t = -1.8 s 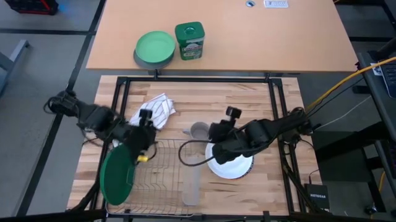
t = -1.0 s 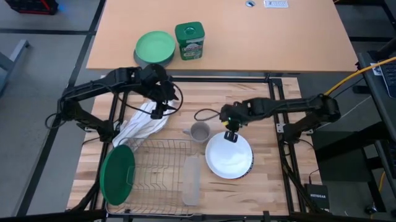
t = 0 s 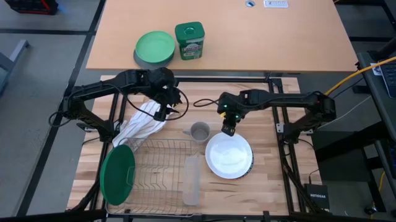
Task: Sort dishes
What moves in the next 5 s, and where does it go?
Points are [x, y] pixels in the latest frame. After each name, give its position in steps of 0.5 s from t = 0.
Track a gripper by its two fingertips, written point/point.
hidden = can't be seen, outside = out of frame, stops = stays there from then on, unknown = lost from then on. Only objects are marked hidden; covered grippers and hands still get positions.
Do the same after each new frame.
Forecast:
brown divided plate: hidden hidden hidden hidden [233, 153] [236, 145] [236, 144] [234, 149] stops
robot's left gripper: [181, 104]/[178, 112] [181, 104]/[178, 112] [181, 104]/[178, 112] [181, 104]/[178, 112] [182, 104]/[179, 112] [182, 104]/[179, 112] [181, 104]/[179, 112] [181, 104]/[179, 113] [181, 107]/[179, 116] [182, 113]/[179, 121] [184, 119]/[182, 127]
robot's right gripper: [223, 128]/[225, 123] [223, 135]/[223, 130] [223, 138]/[223, 134] [223, 137]/[222, 136] [224, 137]/[224, 137] [228, 130]/[228, 129] [230, 127]/[230, 127] [231, 138]/[231, 138] [234, 139]/[234, 138] [235, 138]/[235, 138] [227, 132]/[227, 131]

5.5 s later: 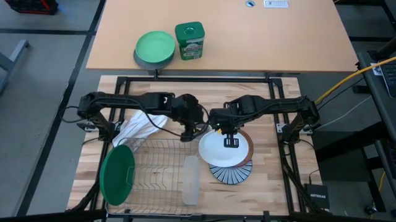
white plate: [223, 148] [223, 156] [222, 163] [220, 172] [218, 181] [215, 191] stops
brown divided plate: [233, 147] [237, 150] [240, 153] [241, 155] [239, 156] [238, 157] stops
robot's left gripper: [204, 123]/[202, 132] [208, 127]/[207, 136] [209, 127]/[208, 135] [206, 129]/[206, 137] [204, 128]/[203, 137] [203, 139]/[201, 148] [201, 170]/[195, 178] [201, 198]/[195, 207] [197, 205]/[191, 213] stops
robot's right gripper: [225, 130]/[225, 129] [225, 129]/[225, 129] [226, 128]/[226, 128] [227, 129]/[227, 129] [231, 130]/[231, 130] [239, 155]/[239, 155] [241, 187]/[241, 186] [236, 208]/[237, 207] [243, 199]/[248, 194] [234, 195]/[239, 191] [234, 193]/[239, 190]

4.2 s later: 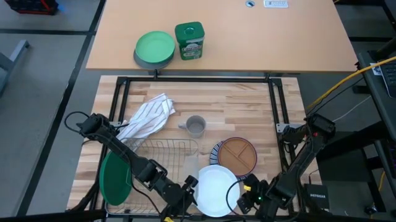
white plate: [215, 191] [213, 191] [212, 191] [211, 190] [208, 188] [201, 189] [201, 189] [207, 187] [213, 185] [219, 186] [221, 183]
wire dish rack: [155, 177] [155, 177] [155, 177] [155, 177] [155, 177] [144, 178] stops
dark green plate: [118, 175] [118, 175] [118, 175] [118, 175] [118, 175] [107, 176] stops
robot's left gripper: [197, 205]/[190, 214] [196, 206]/[190, 215] [196, 205]/[190, 215] [196, 205]/[190, 214] [196, 205]/[190, 214] [196, 205]/[189, 214] [196, 205]/[189, 214] [196, 205]/[190, 214] [200, 202]/[194, 211] [214, 182]/[211, 192] [219, 165]/[218, 175]
robot's right gripper: [239, 199]/[244, 195] [235, 194]/[240, 190] [233, 192]/[238, 189] [225, 195]/[229, 193] [219, 194]/[222, 192] [216, 194]/[217, 193] [216, 194]/[217, 193] [223, 191]/[224, 189] [229, 185]/[231, 184] [235, 185]/[236, 182] [237, 179]/[238, 176]

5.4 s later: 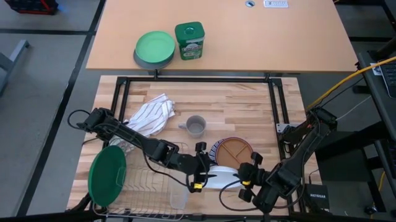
white plate: [219, 178] [220, 175] [220, 173] [222, 163] [217, 144] [210, 128] [202, 121] [194, 115] [191, 115] [200, 126] [200, 125]
robot's left gripper: [217, 164]/[217, 174] [217, 164]/[217, 167] [218, 163]/[217, 166] [216, 154]/[216, 157] [213, 140]/[213, 142] [209, 126]/[209, 127] [206, 121]/[206, 122] [201, 117]/[200, 118] [199, 119]/[198, 119] [207, 130]/[206, 131] [206, 130]/[205, 131]
robot's right gripper: [234, 175]/[235, 172] [234, 173]/[235, 170] [235, 176]/[237, 170] [241, 170]/[244, 163] [244, 152]/[247, 146] [244, 134]/[247, 132] [241, 139]/[244, 138] [231, 145]/[234, 143] [232, 140]/[232, 141] [230, 135]/[228, 138] [226, 128]/[224, 132]

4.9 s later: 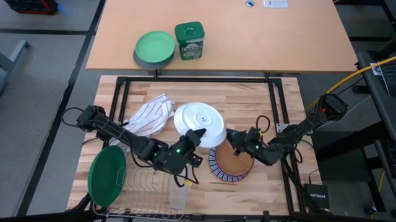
white plate: [200, 125] [201, 126] [202, 125] [202, 125] [202, 125] [203, 126] [204, 127] [205, 129] [205, 131] stops
robot's left gripper: [206, 130]/[205, 131] [206, 131]/[206, 131] [208, 132]/[207, 133] [208, 133]/[207, 134] [208, 132]/[208, 133] [208, 132]/[207, 133] [208, 133]/[208, 134] [210, 135]/[209, 136] stops

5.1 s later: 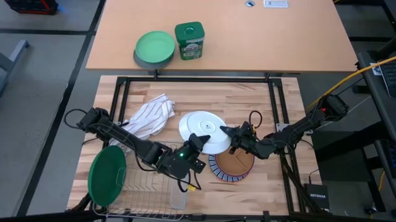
robot's left gripper: [210, 138]/[209, 139] [210, 140]/[209, 141] [210, 140]/[209, 140] [208, 138]/[208, 139] [210, 137]/[210, 139] [202, 134]/[204, 139] [193, 141]/[195, 145] [192, 140]/[193, 143] [187, 136]/[188, 140] [180, 133]/[182, 137] [176, 135]/[179, 139]

